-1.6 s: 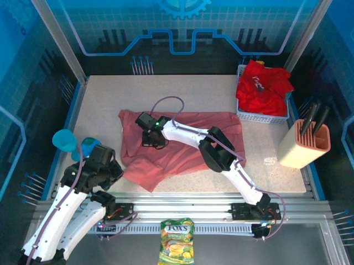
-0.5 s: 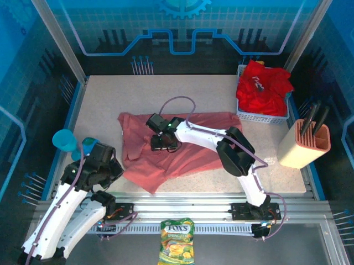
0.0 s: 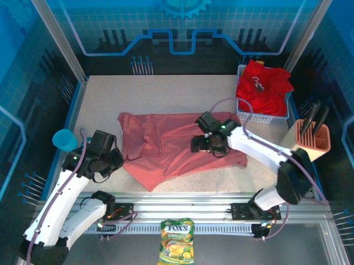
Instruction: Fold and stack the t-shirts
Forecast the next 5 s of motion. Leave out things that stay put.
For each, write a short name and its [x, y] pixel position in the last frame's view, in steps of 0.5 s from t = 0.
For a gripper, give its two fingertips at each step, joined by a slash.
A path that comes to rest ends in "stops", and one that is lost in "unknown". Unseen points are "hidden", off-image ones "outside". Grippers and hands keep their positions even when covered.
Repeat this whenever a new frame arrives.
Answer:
salmon pink t-shirt: [178, 146] [179, 145] [179, 144] [179, 144] [179, 143] [180, 140] [180, 137] stops
robot's left gripper: [119, 163]/[120, 163] [117, 156]/[117, 156] [119, 156]/[119, 155] [119, 156]/[119, 156] [119, 157]/[119, 157] [115, 152]/[115, 152] [117, 126]/[117, 125] [120, 112]/[120, 112] [126, 111]/[126, 110] [118, 110]/[127, 106] [136, 144]/[144, 139]
robot's right gripper: [196, 149]/[214, 150] [240, 160]/[252, 166] [243, 158]/[248, 161] [242, 157]/[246, 159] [246, 156]/[247, 156] [250, 155]/[251, 155] [247, 141]/[247, 141] [242, 131]/[242, 131] [240, 131]/[241, 131] [231, 123]/[247, 129] [222, 127]/[241, 132]

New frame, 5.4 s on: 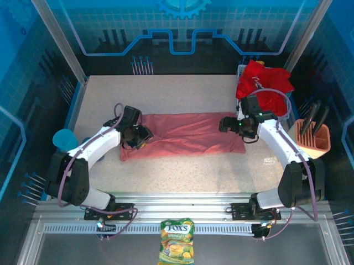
robot's left gripper: [145, 143]/[151, 138] [146, 147]/[151, 142] [145, 147]/[150, 142] [149, 137]/[149, 137] [156, 117]/[158, 115] [142, 123]/[149, 120] [121, 158]/[123, 157] [119, 164]/[123, 161] [122, 161]/[124, 159] [119, 161]/[122, 159] [115, 149]/[116, 149]
robot's right gripper: [223, 129]/[241, 133] [224, 129]/[242, 133] [224, 130]/[242, 134] [225, 130]/[244, 135] [224, 132]/[243, 136] [232, 140]/[249, 147] [238, 146]/[249, 152] [237, 149]/[246, 155] [240, 151]/[246, 155] [242, 152]/[245, 154] [244, 150]/[244, 150]

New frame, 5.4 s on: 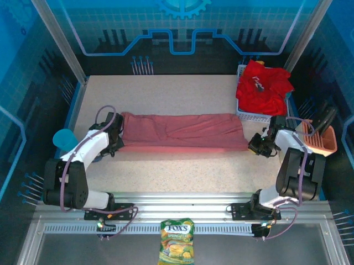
robot's left gripper: [110, 150]/[110, 150] [106, 151]/[114, 149] [103, 142]/[121, 135] [120, 145]/[135, 135] [132, 156]/[144, 146] [135, 145]/[146, 134] [138, 123]/[149, 114] [150, 110]/[162, 104] [140, 107]/[153, 102] [131, 114]/[142, 108] [132, 103]/[142, 96]
robot's right gripper: [250, 149]/[250, 150] [246, 148]/[251, 152] [235, 139]/[253, 146] [223, 129]/[242, 132] [213, 128]/[231, 130] [207, 122]/[224, 123] [206, 140]/[224, 142] [186, 157]/[204, 158] [187, 160]/[206, 161] [197, 158]/[216, 160] [208, 156]/[226, 158]

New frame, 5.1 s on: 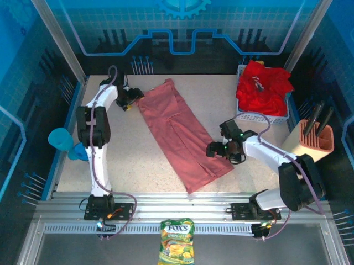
robot's left gripper: [132, 107]/[142, 99] [139, 117]/[150, 109] [150, 105]/[159, 98] [163, 99]/[173, 93] [148, 110]/[159, 103] [149, 155]/[158, 148] [158, 179]/[167, 175] [166, 186]/[174, 182] [173, 187]/[178, 184] [169, 187]/[169, 187] [159, 184]/[159, 184]
robot's right gripper: [210, 155]/[229, 158] [212, 160]/[229, 164] [209, 162]/[226, 164] [195, 170]/[211, 172] [209, 169]/[227, 172] [216, 168]/[225, 171] [216, 176]/[222, 178] [214, 177]/[219, 178] [216, 177]/[218, 177] [214, 182]/[214, 182] [212, 180]/[213, 180]

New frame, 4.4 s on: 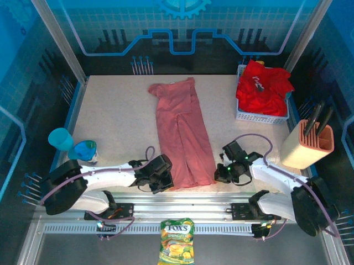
salmon pink t-shirt: [184, 135] [182, 137] [181, 131] [181, 122] [181, 118] [180, 117] [180, 116] [180, 116] [180, 116] [179, 117] [178, 123]
robot's left gripper: [171, 187]/[171, 187] [160, 185]/[160, 185] [162, 168]/[162, 168] [163, 139]/[163, 139] [164, 122]/[164, 122] [159, 121]/[163, 119] [150, 122]/[163, 117] [153, 152]/[162, 148] [159, 152]/[165, 148] [161, 146]/[161, 145] [155, 152]/[155, 152]
robot's right gripper: [216, 180]/[216, 180] [214, 184]/[214, 184] [207, 165]/[207, 165] [201, 136]/[202, 136] [200, 123]/[200, 123] [195, 116]/[199, 117] [196, 123]/[213, 126] [201, 146]/[212, 150] [200, 143]/[207, 146] [202, 144]/[203, 145] [202, 153]/[202, 153]

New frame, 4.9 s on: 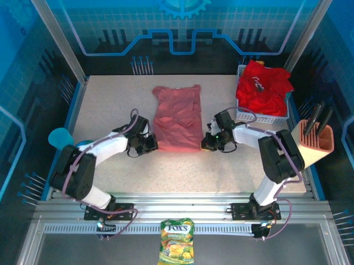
salmon pink t-shirt: [178, 119] [177, 140] [177, 140] [177, 140] [176, 140] [176, 140] [176, 140] [175, 138] [174, 136] [174, 130] [173, 125]
robot's left gripper: [157, 149]/[157, 149] [149, 173]/[152, 172] [145, 174]/[154, 170] [146, 173]/[153, 170] [148, 171]/[154, 169] [148, 172]/[154, 169] [151, 170]/[151, 170] [153, 181]/[153, 180] [153, 154]/[153, 154] [156, 128]/[156, 128] [158, 111]/[158, 111]
robot's right gripper: [202, 148]/[202, 148] [203, 171]/[207, 172] [196, 173]/[207, 175] [194, 175]/[204, 177] [194, 175]/[203, 177] [189, 177]/[198, 179] [196, 177]/[196, 177] [200, 183]/[200, 183] [198, 154]/[198, 154] [194, 126]/[194, 126] [191, 112]/[191, 112]

